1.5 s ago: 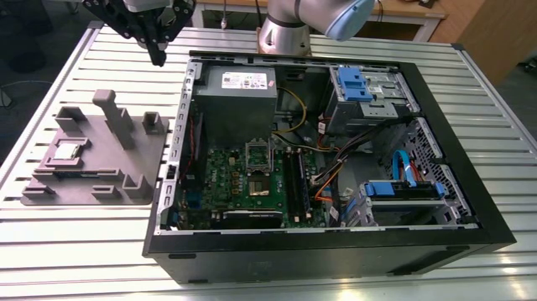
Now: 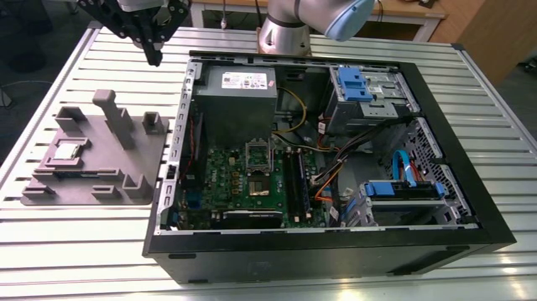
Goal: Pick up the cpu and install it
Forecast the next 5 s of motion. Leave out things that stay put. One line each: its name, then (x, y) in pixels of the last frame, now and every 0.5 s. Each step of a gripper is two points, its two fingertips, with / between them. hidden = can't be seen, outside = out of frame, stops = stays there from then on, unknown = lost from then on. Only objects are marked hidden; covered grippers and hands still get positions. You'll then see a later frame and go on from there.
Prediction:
gripper: (158, 67)/(157, 67) (156, 67)/(156, 67) (154, 67)/(154, 67) (151, 67)/(151, 67) (149, 67)/(149, 67) (147, 67)/(147, 67) (146, 67)/(145, 67) (144, 67)/(144, 67) stops

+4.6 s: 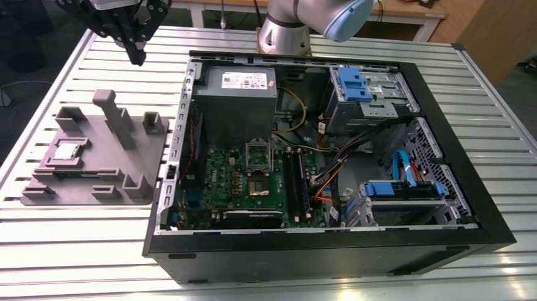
gripper: (141, 67)/(141, 67) (140, 67)/(140, 67) (140, 67)/(139, 67) (139, 67)/(138, 67) (137, 67)/(137, 67) (136, 67)/(135, 67) (134, 67)/(134, 67) (133, 67)/(132, 67) (131, 67)/(131, 67) (128, 67)/(128, 67) (125, 67)/(125, 67)

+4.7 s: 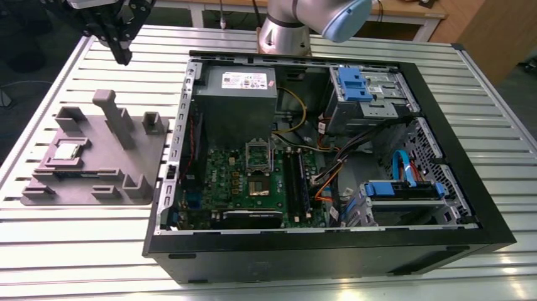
gripper: (127, 67)/(127, 67) (124, 67)/(124, 67) (122, 67)/(121, 67) (119, 67)/(119, 67) (116, 67)/(116, 67) (114, 67)/(113, 67) (110, 67)/(110, 67) (107, 67)/(107, 67) (104, 67)/(104, 67) (102, 67)/(102, 67) (100, 67)/(99, 67)

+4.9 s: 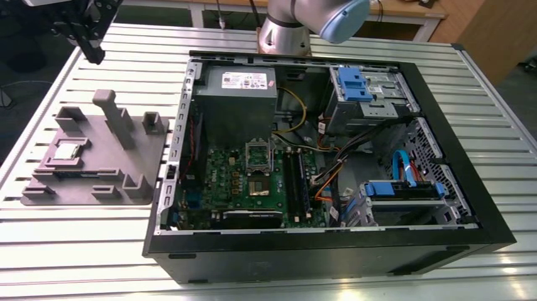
gripper: (100, 67)/(100, 67) (97, 67)/(97, 67) (95, 67)/(94, 67) (91, 67)/(91, 67) (88, 67)/(88, 67) (84, 67)/(84, 67) (81, 67)/(80, 67) (77, 66)/(77, 66) (73, 67)/(73, 67) (70, 66)/(70, 66) (67, 66)/(67, 66)

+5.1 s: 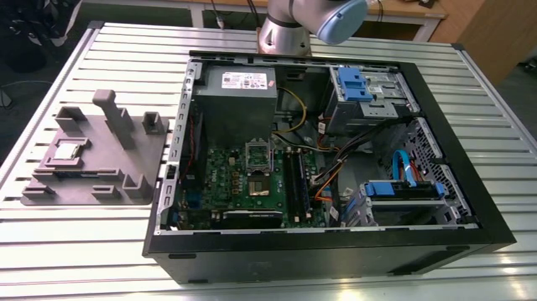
gripper: (66, 66)/(66, 66) (62, 66)/(62, 66) (59, 66)/(59, 66) (55, 66)/(55, 66) (53, 66)/(53, 66) (50, 66)/(50, 66) (48, 66)/(48, 66) (47, 66)/(47, 66) (46, 66)/(46, 66) (46, 66)/(46, 66) (41, 66)/(41, 66)

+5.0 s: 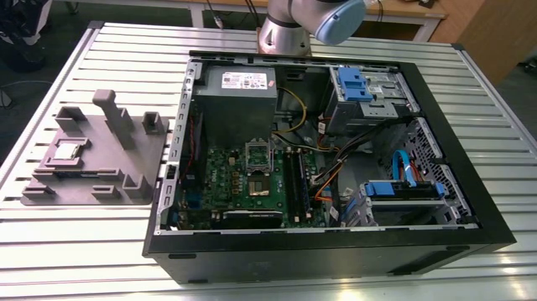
gripper: (41, 66)/(41, 66) (35, 66)/(35, 66) (29, 67)/(29, 67) (21, 67)/(21, 67) (15, 67)/(15, 67) (14, 67)/(13, 67) (14, 67)/(13, 67) (14, 67)/(13, 67) (21, 67)/(6, 67) (26, 67)/outside (32, 66)/outside

